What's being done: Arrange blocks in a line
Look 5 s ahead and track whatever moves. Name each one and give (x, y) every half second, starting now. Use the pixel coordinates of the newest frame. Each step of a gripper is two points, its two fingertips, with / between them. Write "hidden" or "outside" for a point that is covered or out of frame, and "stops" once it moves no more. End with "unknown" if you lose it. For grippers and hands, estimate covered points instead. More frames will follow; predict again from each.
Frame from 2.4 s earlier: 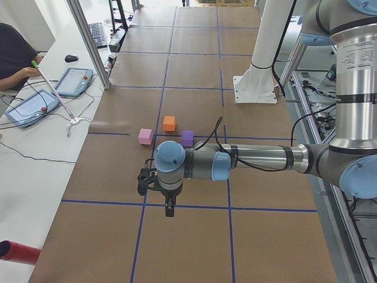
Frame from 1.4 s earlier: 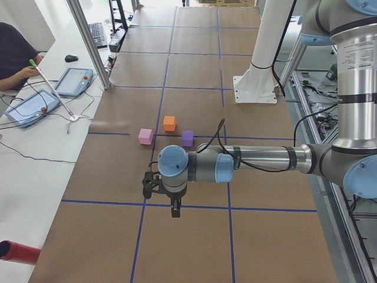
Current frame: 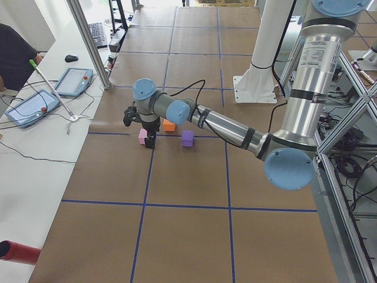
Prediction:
robot's left gripper: (152, 147)/(157, 132) (156, 128)/(161, 115) (164, 125)/(168, 113) (165, 125)/(168, 113) (169, 127)/(171, 115) (170, 129)/(172, 117) (170, 130)/(172, 118) (170, 130)/(172, 119) (169, 126)/(171, 118) (164, 122)/(165, 114) (167, 132)/(169, 124)

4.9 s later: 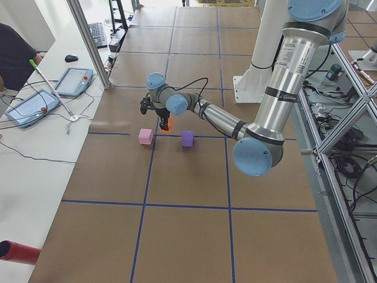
orange block: (166, 124) (165, 128) (164, 133) (164, 136) (165, 137) stops
robot's left gripper: (167, 131)/(168, 123) (168, 137)/(169, 129) (166, 140)/(167, 132) (164, 141)/(165, 133) (164, 143)/(166, 135) (166, 142)/(168, 134) (167, 143)/(168, 134) (166, 144)/(168, 132) (165, 141)/(168, 128) (161, 137)/(164, 123) (149, 133)/(152, 119)

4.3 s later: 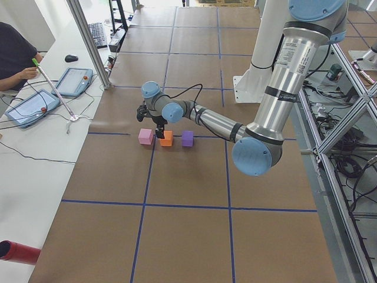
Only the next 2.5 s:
robot's left gripper: (163, 138)/(166, 125) (153, 132)/(156, 118) (141, 150)/(148, 135) (143, 181)/(150, 162) (150, 199)/(154, 177) (152, 198)/(153, 177)

